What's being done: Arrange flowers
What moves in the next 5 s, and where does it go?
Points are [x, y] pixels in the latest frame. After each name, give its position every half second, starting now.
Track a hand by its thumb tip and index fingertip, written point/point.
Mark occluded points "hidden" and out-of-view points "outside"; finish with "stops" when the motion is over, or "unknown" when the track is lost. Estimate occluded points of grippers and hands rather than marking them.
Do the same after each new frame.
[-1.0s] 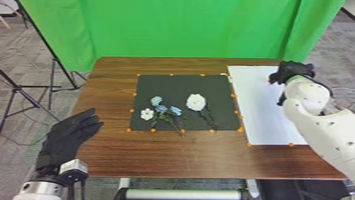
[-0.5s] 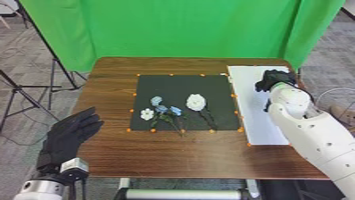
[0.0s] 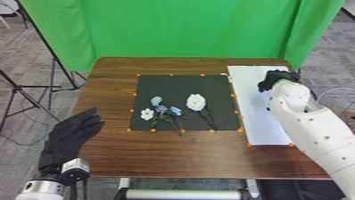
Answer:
right hand: [261, 91]/[259, 84] [267, 92]/[265, 87] [272, 91]/[268, 86] [272, 91]/[269, 85] [271, 94]/[269, 88] [272, 94]/[269, 89] [258, 89]/[255, 84] [243, 92]/[239, 87] [232, 102]/[229, 97] [221, 113]/[219, 108] [221, 114]/[216, 109]

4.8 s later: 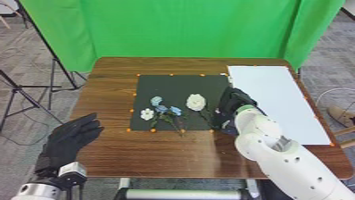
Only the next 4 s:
right hand: [221, 113]/[217, 109] [221, 114]/[214, 108] [222, 115]/[212, 108] [229, 106]/[217, 98] [242, 99]/[235, 87] [261, 98]/[254, 82] [262, 100]/[256, 83] [262, 102]/[257, 85] [262, 103]/[258, 87]

